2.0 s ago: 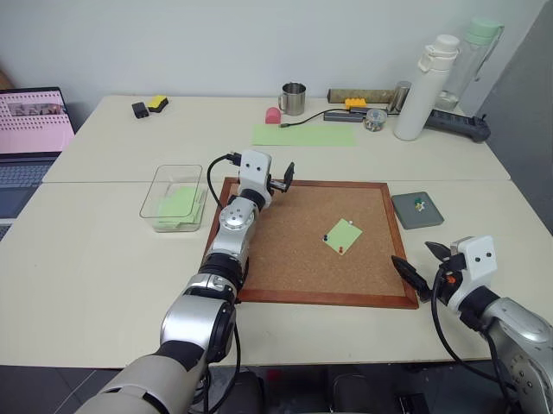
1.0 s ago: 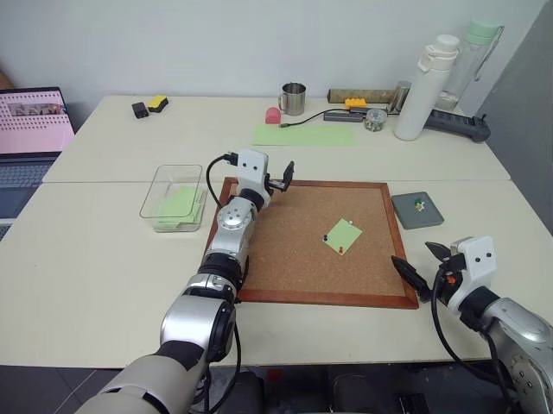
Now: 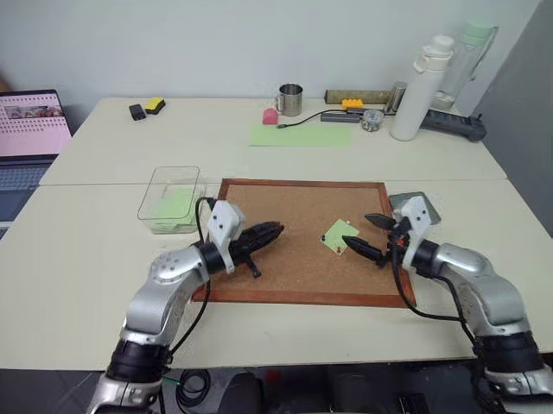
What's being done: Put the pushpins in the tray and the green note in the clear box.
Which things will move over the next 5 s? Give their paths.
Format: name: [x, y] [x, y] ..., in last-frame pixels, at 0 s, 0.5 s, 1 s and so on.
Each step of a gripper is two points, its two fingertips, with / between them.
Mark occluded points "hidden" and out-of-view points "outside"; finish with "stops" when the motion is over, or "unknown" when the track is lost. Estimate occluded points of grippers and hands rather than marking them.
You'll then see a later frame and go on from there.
white pushpin: [348, 223] [350, 223] hidden hidden hidden hidden hidden hidden [411, 211] [413, 211] hidden
left gripper: [280, 223]/[284, 227] [280, 253]/[282, 255] [280, 251]/[282, 253] [280, 249]/[282, 251] [280, 248]/[282, 250] [279, 249]/[280, 252] [278, 250]/[279, 253] stops
right gripper: [342, 236]/[364, 216] [325, 231]/[347, 214] [332, 223]/[347, 212] [341, 215]/[348, 209] [362, 202]/[364, 199] [404, 205]/[406, 202] [388, 219]/[395, 209] [339, 243]/[350, 232] [325, 249]/[332, 241] [351, 228]/[353, 225] [403, 189]/[405, 187]

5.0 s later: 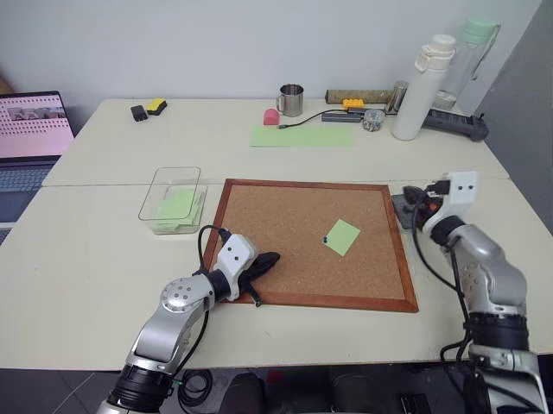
green note: [341, 237] [340, 237] [339, 237] [339, 237] [338, 236] [338, 234] [322, 230] [302, 225] [297, 223] [307, 219] [319, 216]
left gripper: [279, 254]/[281, 256] [278, 253]/[279, 257] [276, 254]/[277, 257] [276, 254]/[277, 257] [267, 243]/[270, 248] [252, 225]/[258, 233] [276, 220]/[284, 228] [296, 223]/[304, 232] [304, 220]/[307, 222] [312, 218]/[313, 219] [321, 218]/[323, 220]
right gripper: [403, 189]/[405, 187] [398, 205]/[401, 200] [364, 213]/[370, 206] [321, 236]/[329, 228] [313, 243]/[318, 238] [314, 251]/[316, 248] [301, 255]/[302, 251] [283, 255]/[284, 252] [280, 254]/[281, 250] [317, 234]/[318, 231] [364, 211]/[366, 207]

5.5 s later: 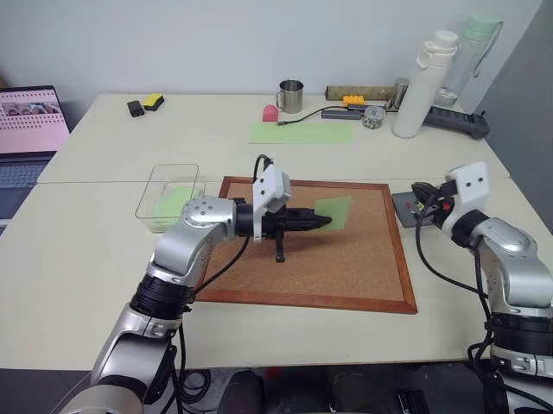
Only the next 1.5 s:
green note: [332, 213] [346, 219] [261, 204] [161, 182]
left gripper: [331, 218]/[332, 220] [343, 223]/[344, 225] [260, 206]/[262, 208] [162, 183]/[165, 184]
right gripper: [411, 187]/[414, 184] [413, 204]/[415, 200] [373, 214]/[380, 202] [321, 228]/[330, 205]

